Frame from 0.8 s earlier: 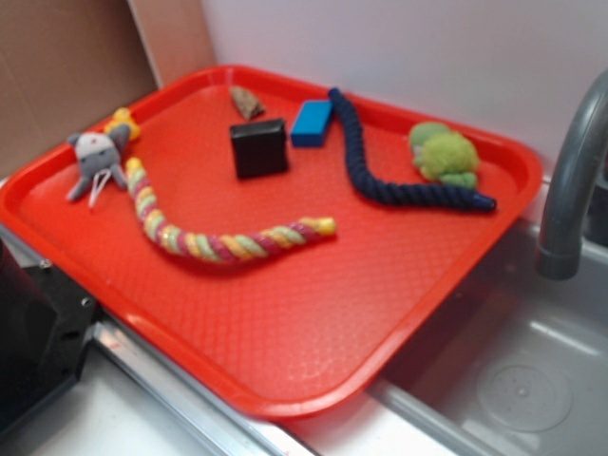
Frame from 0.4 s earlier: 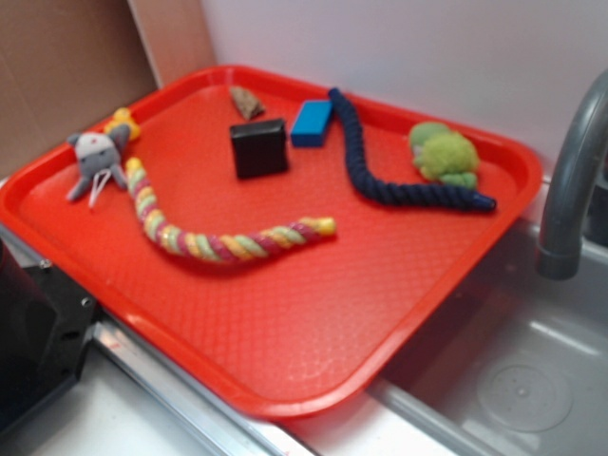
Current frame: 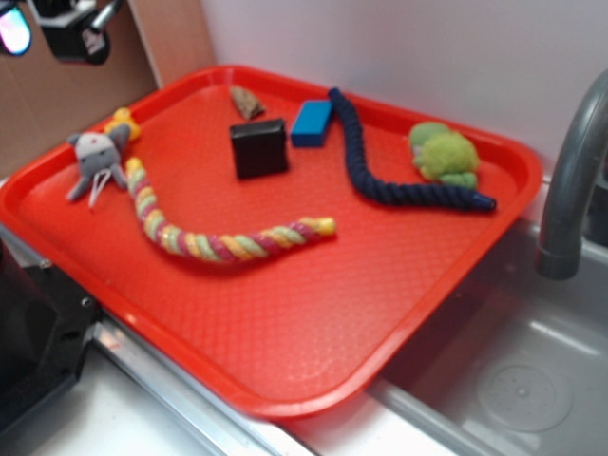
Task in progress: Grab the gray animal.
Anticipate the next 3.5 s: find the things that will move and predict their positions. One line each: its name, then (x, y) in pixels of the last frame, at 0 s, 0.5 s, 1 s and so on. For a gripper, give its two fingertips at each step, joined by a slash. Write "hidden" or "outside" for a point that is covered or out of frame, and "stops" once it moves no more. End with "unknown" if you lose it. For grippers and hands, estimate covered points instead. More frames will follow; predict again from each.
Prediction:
gray plush animal: (97, 160) (100, 159) (115, 154) (130, 123) (147, 73) (159, 33) (156, 27) (153, 20)
yellow rubber duck: (123, 125) (123, 125) hidden hidden hidden (149, 110) stops
black robot gripper: (18, 51)/(65, 59) (29, 99)/(79, 98) (83, 139)/(130, 143) (115, 121)/(159, 132) (134, 64)/(174, 82) (147, 17)/(185, 41) (142, 14)/(182, 34) (136, 11)/(180, 27)

